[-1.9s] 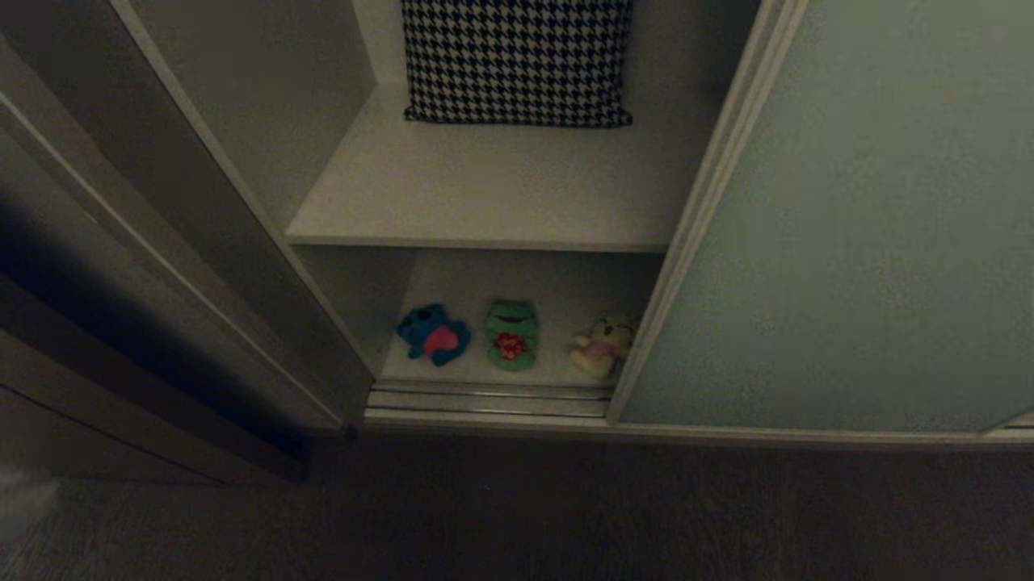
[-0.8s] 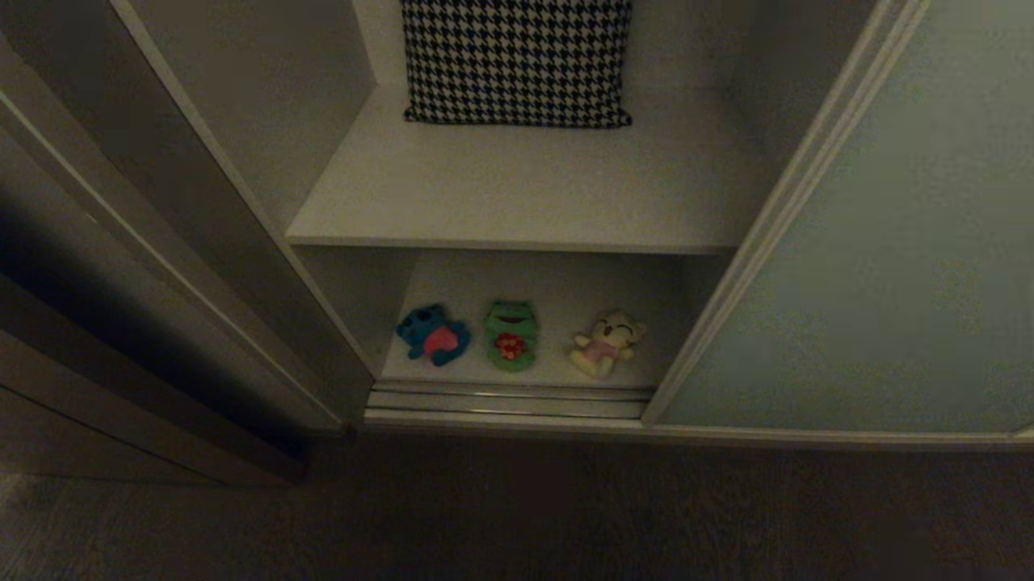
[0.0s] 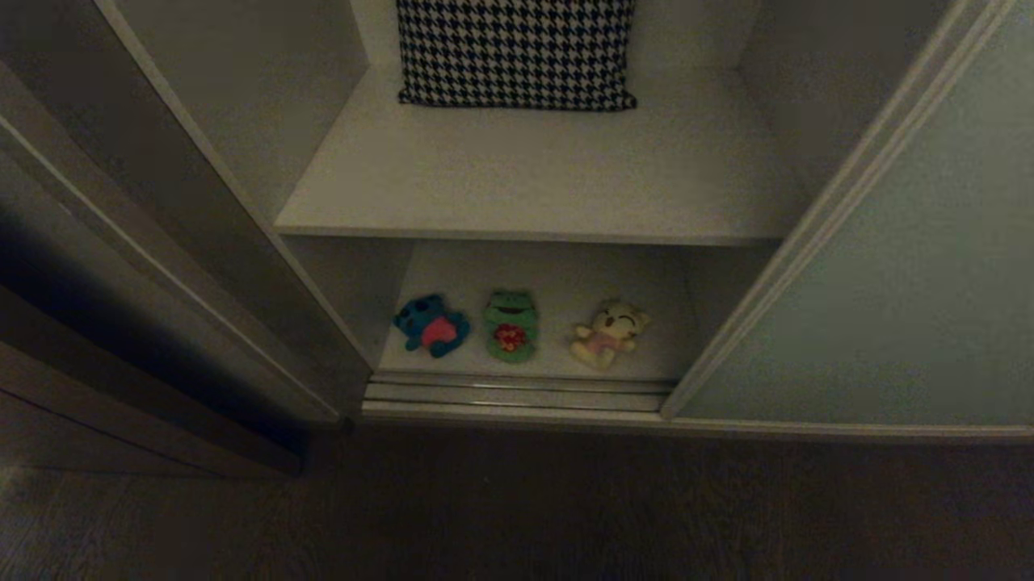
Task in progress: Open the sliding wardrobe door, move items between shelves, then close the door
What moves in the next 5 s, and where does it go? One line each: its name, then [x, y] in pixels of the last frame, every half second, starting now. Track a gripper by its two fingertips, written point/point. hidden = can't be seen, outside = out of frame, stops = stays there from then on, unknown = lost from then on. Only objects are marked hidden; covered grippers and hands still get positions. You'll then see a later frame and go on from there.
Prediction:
pale green sliding wardrobe door: [914, 266] [921, 284] [927, 299] [927, 297] [926, 293] stops
blue plush toy with pink belly: [431, 326] [424, 299] [415, 272] [403, 243] [389, 212] [374, 182] [370, 173] stops
left gripper: outside outside outside outside outside outside outside outside outside [311, 302]/[336, 310] [303, 256]/[359, 267]

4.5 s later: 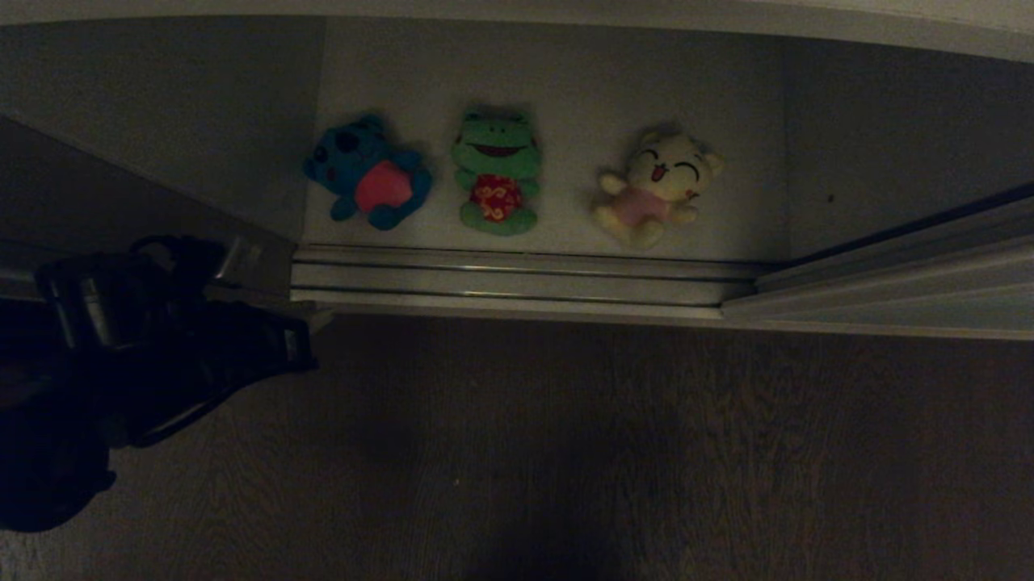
blue plush toy with pink belly: [370, 173] [370, 173] [370, 173] [370, 173] [370, 171] [369, 158] [367, 151] stops
left gripper: [312, 305]/[334, 313] [304, 259]/[357, 270] [313, 234]/[374, 251] [324, 215]/[389, 235] [335, 204]/[393, 223] [342, 194]/[388, 213] [346, 188]/[385, 206] [341, 190]/[384, 210] [325, 166]/[368, 182] [343, 159]/[391, 176] [348, 167]/[398, 186]

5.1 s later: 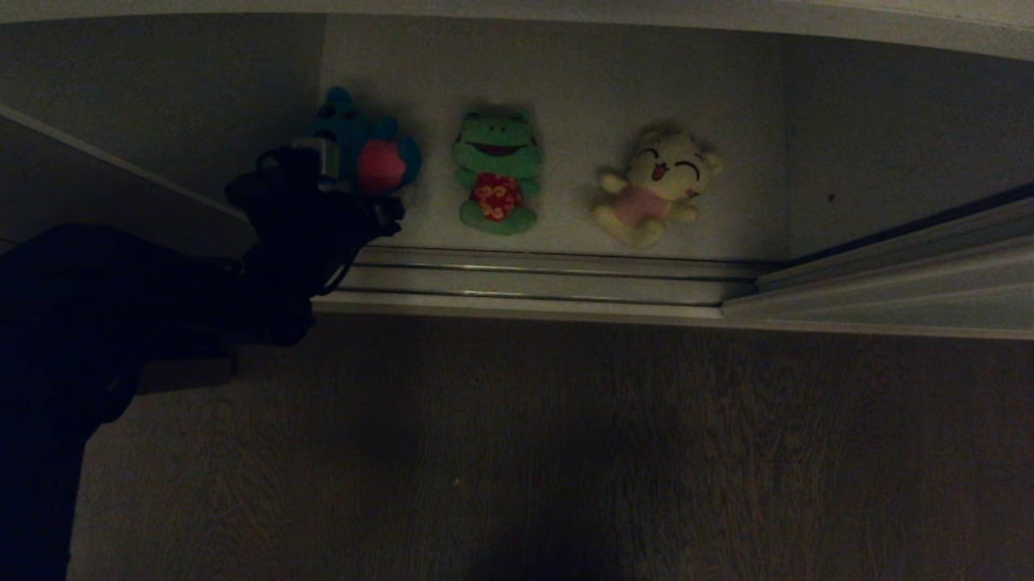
blue plush toy with pink belly: [359, 150] [356, 152] [359, 149] [353, 142] [347, 136] [362, 140] [356, 177] [302, 267] [179, 394] [57, 470] [15, 515]
left gripper: [349, 168]/[399, 187] [351, 171]/[402, 190] [352, 169]/[404, 187] [351, 169]/[387, 181] [349, 168]/[370, 174] [356, 172]/[374, 179] [347, 213]/[368, 222] [292, 317]/[314, 328] [151, 465]/[177, 480] outside outside

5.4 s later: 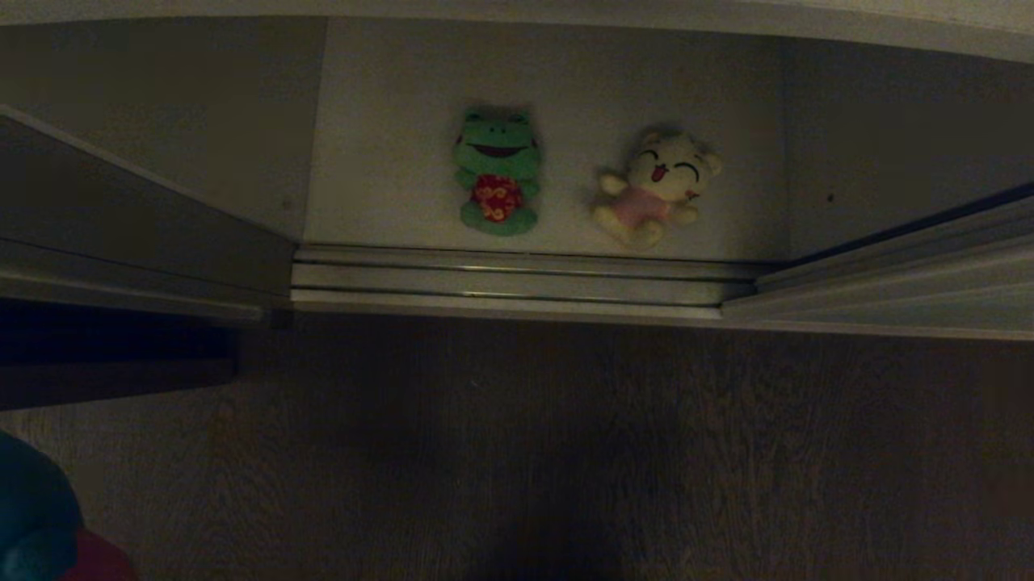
blue plush toy with pink belly: [24, 549] [42, 546] [45, 546] [45, 546] [45, 547] [45, 548] [45, 549] [44, 550] [43, 551] [36, 551] [24, 548]

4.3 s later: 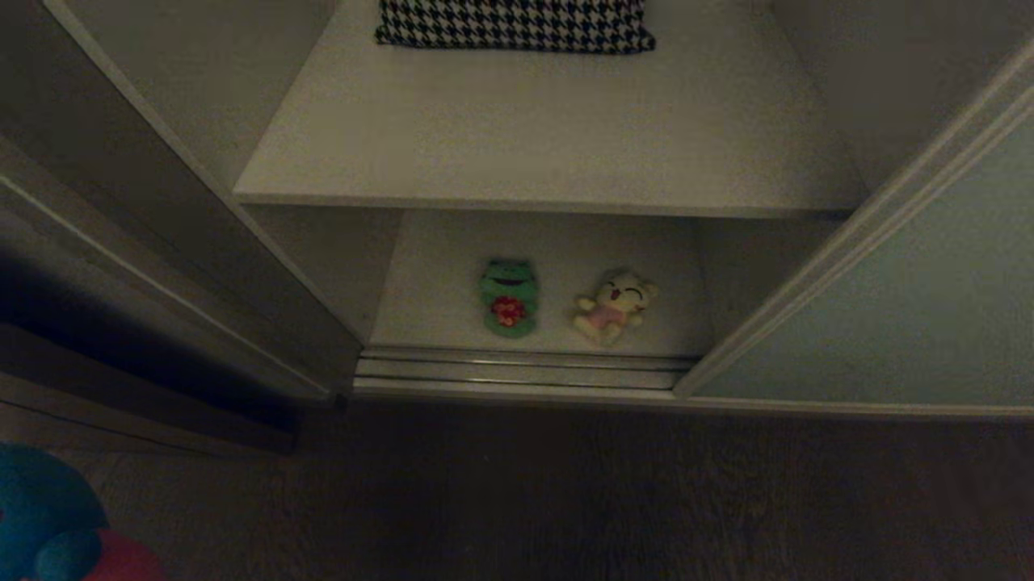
blue plush toy with pink belly: [42, 552] [30, 549] [18, 547] [77, 437] [185, 255] [292, 73] [340, 92] [371, 114] stops
left gripper: outside outside outside outside outside [294, 103]/[318, 115] [337, 129]/[357, 137] [362, 138]/[387, 147] [349, 112]/[396, 127] [342, 98]/[401, 116] outside

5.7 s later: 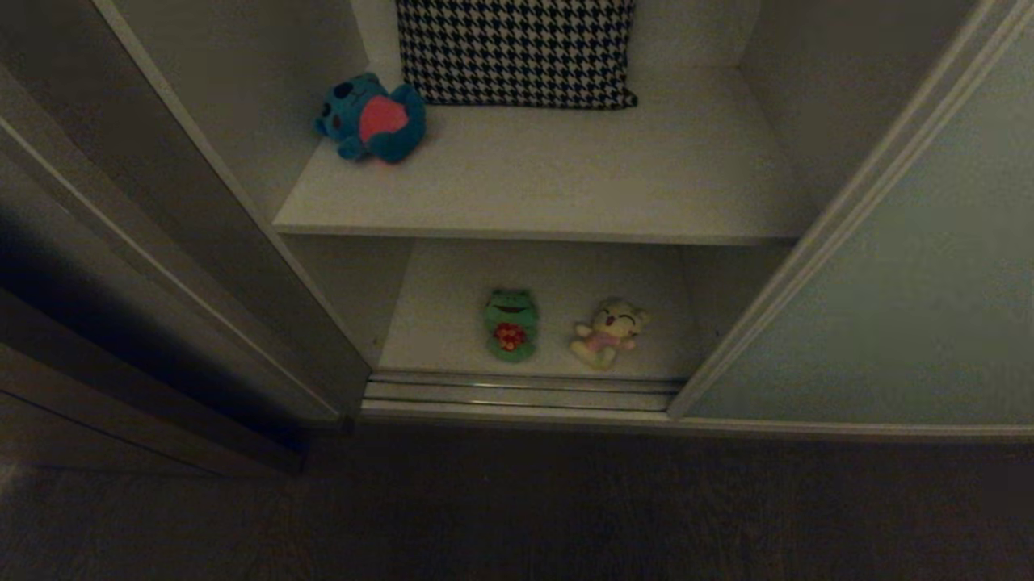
pale green sliding wardrobe door: [918, 274] [918, 274] [918, 274] [918, 274] [918, 276] [922, 284] [926, 295] stops
blue plush toy with pink belly: [372, 119] [372, 119] [372, 119] [372, 119] [370, 116] [359, 96] [326, 40] [305, 10] hidden hidden hidden

